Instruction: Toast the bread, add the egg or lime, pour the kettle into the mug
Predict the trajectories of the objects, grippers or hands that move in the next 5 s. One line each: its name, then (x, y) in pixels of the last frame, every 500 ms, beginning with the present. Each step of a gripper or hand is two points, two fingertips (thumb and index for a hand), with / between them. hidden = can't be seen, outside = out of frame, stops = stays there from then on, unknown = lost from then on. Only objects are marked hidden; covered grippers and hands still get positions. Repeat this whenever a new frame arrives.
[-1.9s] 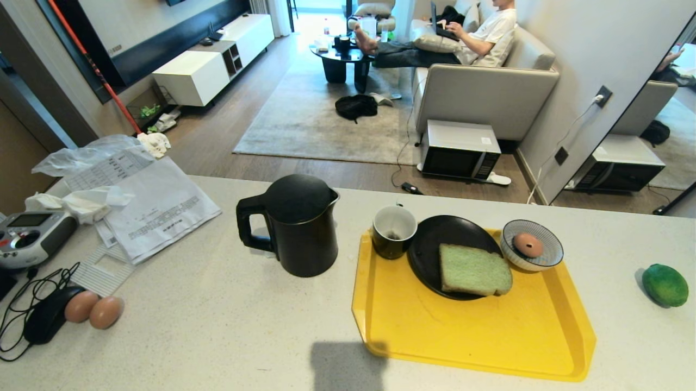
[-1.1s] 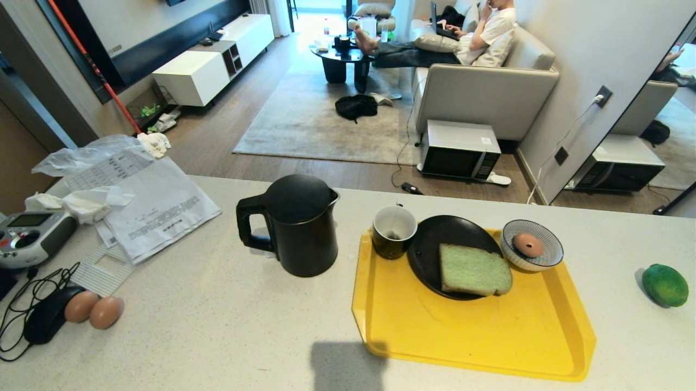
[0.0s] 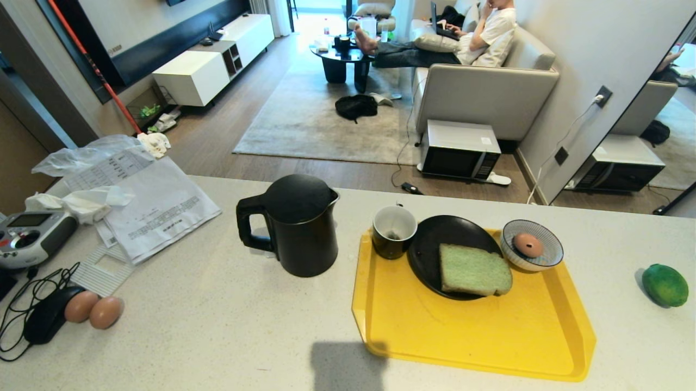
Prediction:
human hand: (486, 5)/(484, 1) (487, 5)/(486, 1) (487, 5)/(486, 1) (488, 5)/(487, 1) (487, 5)/(486, 1) (487, 5)/(486, 1) (487, 6)/(486, 2) (486, 6)/(483, 3) (490, 2)/(488, 0) (484, 6)/(482, 4) (460, 21)/(457, 22)

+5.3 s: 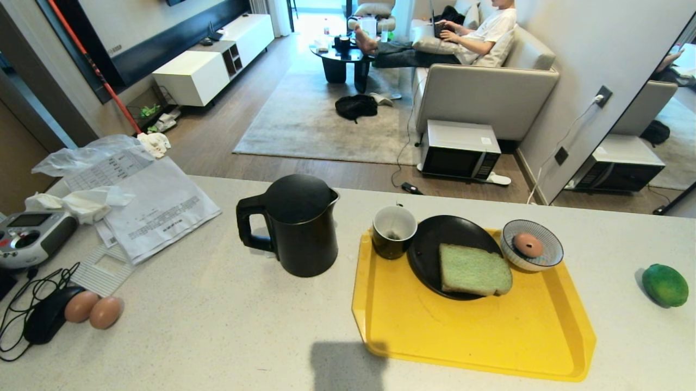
green bread slice: (474, 270) (482, 265) (490, 259) (496, 254) stops
black plate: (456, 257) (462, 250) (469, 243) (474, 237) stops
robot's right gripper: outside outside outside outside outside outside outside (663, 363)/(663, 364) (627, 340)/(633, 345) (598, 307)/(621, 328) (567, 287)/(598, 315)

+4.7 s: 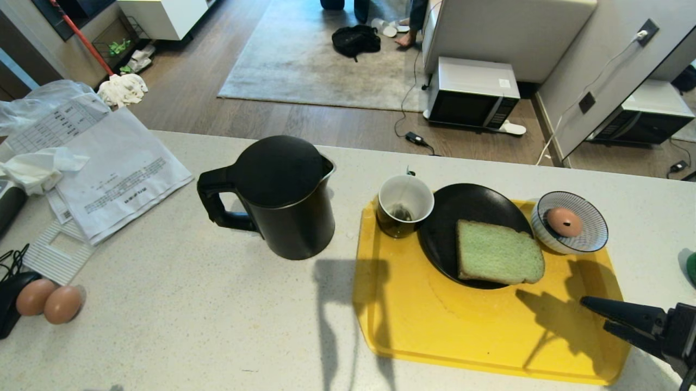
robot's right gripper: (586, 303)/(613, 328) (561, 283)/(594, 313) (552, 263)/(586, 296) (546, 250)/(579, 288) (552, 250)/(584, 290) (548, 243)/(581, 283) (543, 241)/(573, 282) (539, 236)/(567, 277) (534, 231)/(562, 271) (531, 233)/(558, 273) (530, 238)/(554, 282)

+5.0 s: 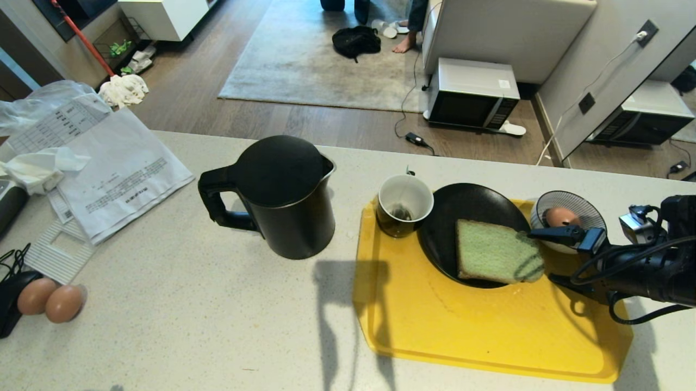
robot's right gripper: (530, 238)/(554, 282) (527, 230)/(545, 277) (524, 236)/(542, 283) (521, 237)/(539, 284) (520, 242)/(538, 290) (517, 243)/(536, 290) (516, 245)/(535, 291) (516, 243)/(534, 288) (515, 239)/(533, 285) (519, 249)/(528, 275) (527, 274)/(527, 275)

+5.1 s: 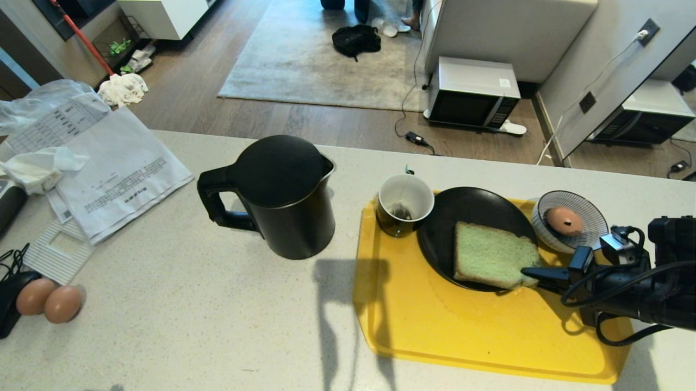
green bread slice: (495, 256) (499, 270) (504, 279) (513, 280) (537, 277) (575, 270) (620, 245) (671, 216) hidden hidden hidden
robot's right gripper: (527, 276)/(528, 277) (530, 300)/(531, 301) (539, 304)/(540, 305) (547, 295)/(548, 296) (570, 292)/(570, 293) (610, 279)/(611, 280) (657, 250)/(659, 251) outside outside outside outside

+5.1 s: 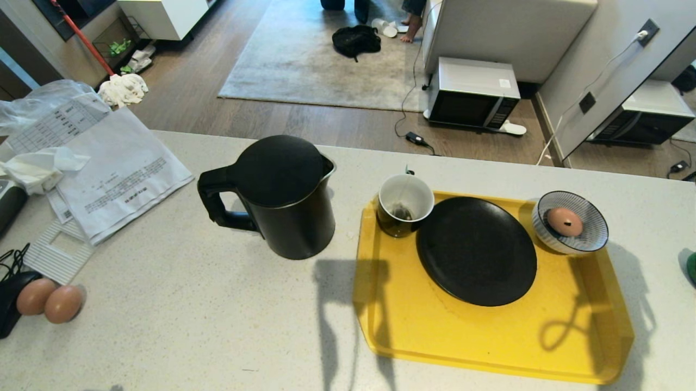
green bread slice: hidden hidden hidden (695, 220) (695, 223) (695, 225) (695, 226) (695, 237) (695, 243) (695, 246) (695, 250)
black plate: (476, 251) (476, 251) (476, 251) (476, 251) (476, 251) (475, 243) (460, 194) (455, 174) (454, 171) (446, 169) (433, 167)

